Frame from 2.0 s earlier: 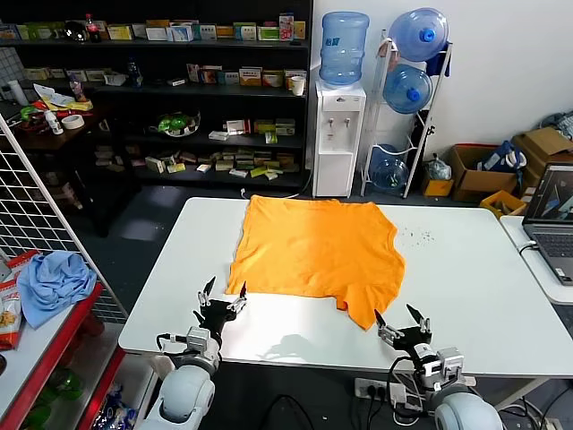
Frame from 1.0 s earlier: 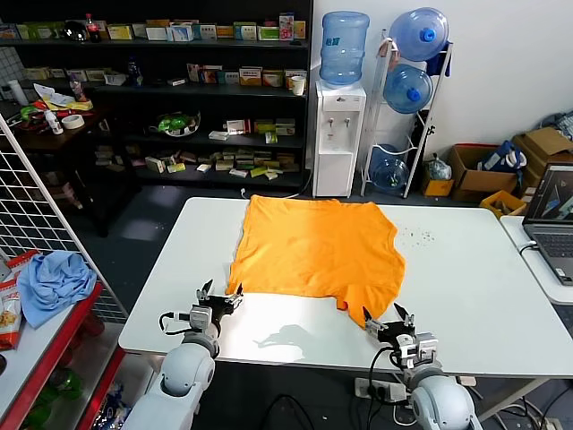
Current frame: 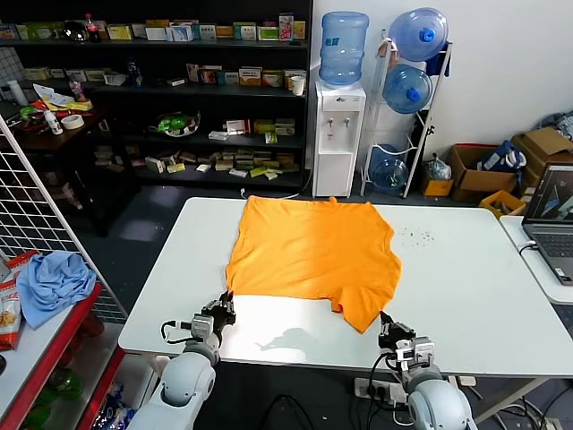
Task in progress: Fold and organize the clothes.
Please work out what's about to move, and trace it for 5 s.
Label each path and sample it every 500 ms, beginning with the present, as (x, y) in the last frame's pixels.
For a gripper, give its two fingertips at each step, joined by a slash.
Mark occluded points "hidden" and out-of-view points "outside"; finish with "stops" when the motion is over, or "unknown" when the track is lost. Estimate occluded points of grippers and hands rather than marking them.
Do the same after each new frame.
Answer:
orange T-shirt: (315, 255) (313, 257) (312, 257) (314, 264) (319, 278) (322, 293) (323, 280) (323, 272) stops
robot's left gripper: (227, 291)/(232, 292) (226, 294)/(228, 294) (225, 296)/(227, 296) (226, 298)/(228, 298) (219, 303)/(221, 303) (215, 321)/(217, 321) (226, 301)/(228, 302) (230, 282)/(232, 283) (223, 272)/(234, 275) (214, 286)/(243, 292) (208, 295)/(239, 299)
robot's right gripper: (384, 315)/(381, 315) (380, 308)/(376, 308) (383, 313)/(366, 314) (379, 321)/(376, 321) (399, 338)/(396, 339) (413, 351)/(410, 352) (412, 313)/(409, 314) (403, 287)/(400, 287) (406, 286)/(390, 289) (426, 304)/(393, 311) (426, 314)/(399, 320)

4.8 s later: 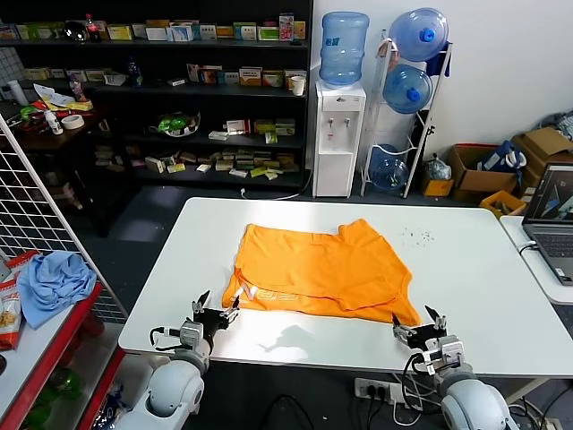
orange T-shirt: (323, 272) (323, 272) (329, 277) (332, 280) (332, 280) (331, 282) (331, 292) (330, 302) stops
robot's left gripper: (209, 291)/(240, 296) (212, 296)/(234, 299) (219, 301)/(224, 302) (225, 306)/(228, 306) (224, 304)/(246, 306) (226, 305)/(237, 307) (228, 314)/(230, 314) (228, 337)/(231, 337) (221, 320)/(243, 325) (226, 272)/(258, 280) (239, 249)/(267, 255)
robot's right gripper: (427, 311)/(395, 317) (423, 319)/(407, 322) (422, 327)/(419, 328) (422, 330)/(420, 330) (423, 331)/(420, 332) (422, 331)/(419, 331) (423, 338)/(421, 339) (429, 350)/(425, 352) (438, 328)/(413, 336) (440, 276)/(407, 281) (427, 254)/(398, 256)

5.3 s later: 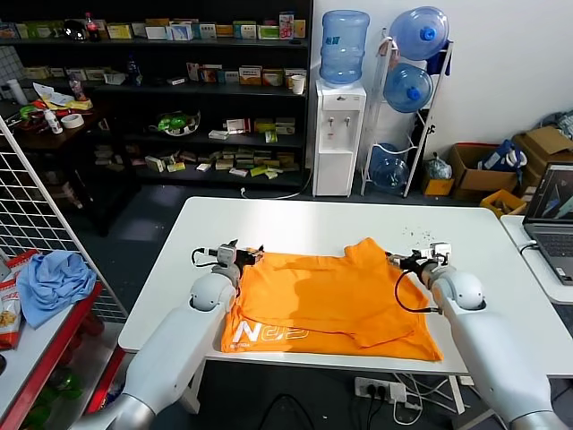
orange T-shirt: (330, 303) (330, 303) (328, 304) (326, 305) (324, 313) (324, 321) (324, 322) (324, 322) (325, 322) (314, 319) (281, 310)
robot's left gripper: (237, 241)/(264, 246) (235, 247)/(256, 250) (244, 255)/(250, 255) (238, 257)/(240, 257) (231, 265)/(233, 265) (238, 299)/(240, 299) (228, 302)/(246, 306) (217, 310)/(249, 314) (225, 317)/(245, 318) (234, 314)/(237, 314) (189, 286)/(192, 286)
robot's right gripper: (412, 254)/(385, 256) (391, 258)/(373, 259) (382, 259)/(380, 259) (389, 256)/(386, 256) (400, 279)/(398, 279) (400, 317)/(398, 318) (408, 323)/(387, 330) (413, 327)/(380, 337) (410, 331)/(377, 342) (407, 328)/(374, 339) (407, 317)/(373, 327)

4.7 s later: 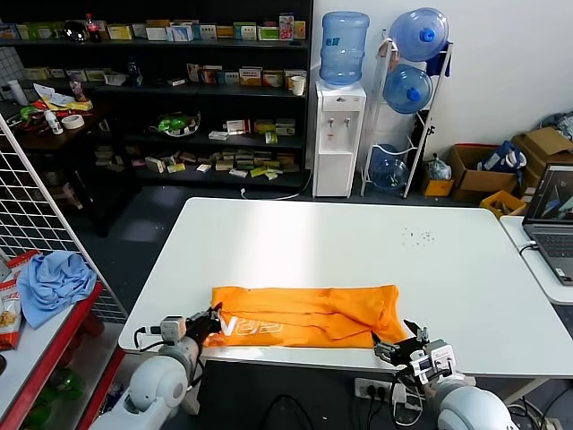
orange T-shirt: (306, 317) (264, 304) (269, 304) (285, 307) (298, 309) (298, 309) (298, 309) (298, 309) (295, 308) (292, 307) (260, 299)
robot's left gripper: (222, 306)/(225, 306) (173, 276)/(175, 276) (212, 268)/(215, 268) (280, 281)/(282, 281) (323, 294)/(330, 293) (310, 278)/(334, 274) (251, 291)/(281, 290) (242, 299)/(269, 301) (251, 299)/(272, 301) (264, 299)/(269, 299) (244, 291)/(246, 291)
robot's right gripper: (406, 324)/(373, 334) (412, 309)/(377, 319) (425, 301)/(389, 309) (433, 301)/(397, 308) (433, 299)/(397, 306) (426, 298)/(391, 305) (425, 303)/(390, 311) (427, 307)/(393, 315) (427, 306)/(392, 314) (426, 304)/(391, 313) (420, 301)/(386, 309)

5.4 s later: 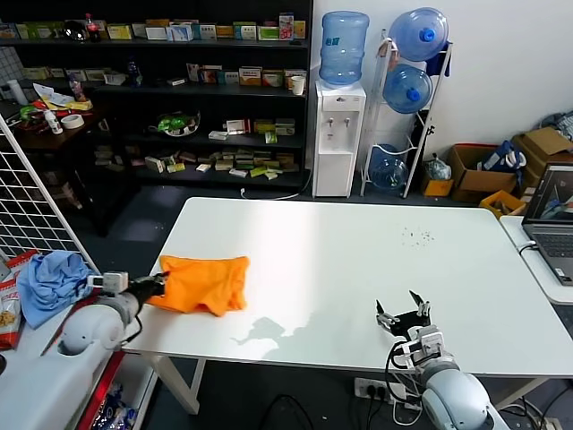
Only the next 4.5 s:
orange T-shirt: (199, 284) (131, 265) (105, 257) (158, 265) (212, 274) (266, 282) (287, 285) stops
robot's left gripper: (178, 275)/(180, 275) (97, 246)/(100, 246) (85, 231)/(87, 232) (156, 248)/(159, 248) (228, 268)/(230, 269) (297, 274)/(300, 274) (328, 270)/(344, 270) (267, 263)/(299, 264) (209, 270)/(242, 276) (192, 272)/(226, 281)
robot's right gripper: (413, 295)/(380, 303) (408, 291)/(374, 300) (407, 294)/(373, 302) (414, 299)/(380, 308) (424, 302)/(389, 311) (441, 306)/(406, 314) (444, 303)/(408, 311) (433, 294)/(397, 302) (422, 283)/(387, 289) (425, 278)/(390, 283)

